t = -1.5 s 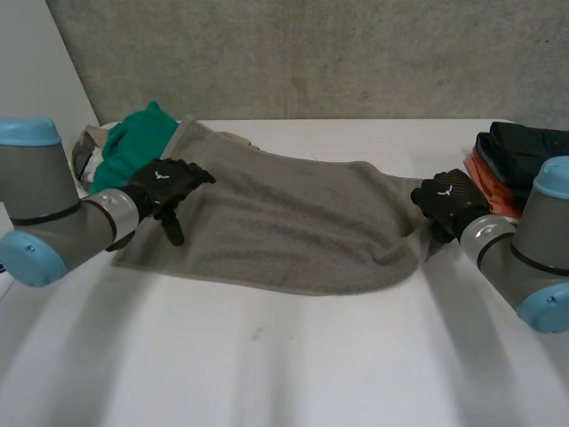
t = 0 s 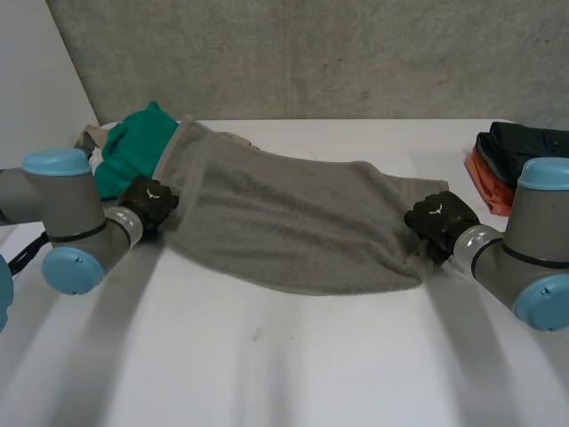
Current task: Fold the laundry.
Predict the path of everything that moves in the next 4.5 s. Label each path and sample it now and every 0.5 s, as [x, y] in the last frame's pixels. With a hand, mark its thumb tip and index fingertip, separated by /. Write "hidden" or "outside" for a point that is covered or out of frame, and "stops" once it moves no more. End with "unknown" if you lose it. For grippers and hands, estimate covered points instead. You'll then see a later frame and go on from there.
grey towel: [290, 218] [311, 229] [320, 236] [312, 234] [299, 229] [286, 223] [303, 223] [325, 60] [331, 120] [333, 246]
left robot hand: [161, 230]/[173, 209] [146, 230]/[157, 212] [156, 235]/[167, 218] [165, 238]/[176, 220] [162, 237]/[173, 217] [160, 235]/[170, 214] [164, 211]/[176, 192] outside outside [155, 286]/[168, 265]
right robot hand: [430, 254]/[410, 225] [469, 232]/[449, 212] [475, 229]/[451, 186] [455, 233]/[430, 178] [431, 230]/[411, 190] [407, 228]/[392, 201] [433, 192]/[419, 168] outside outside [493, 270]/[469, 250]

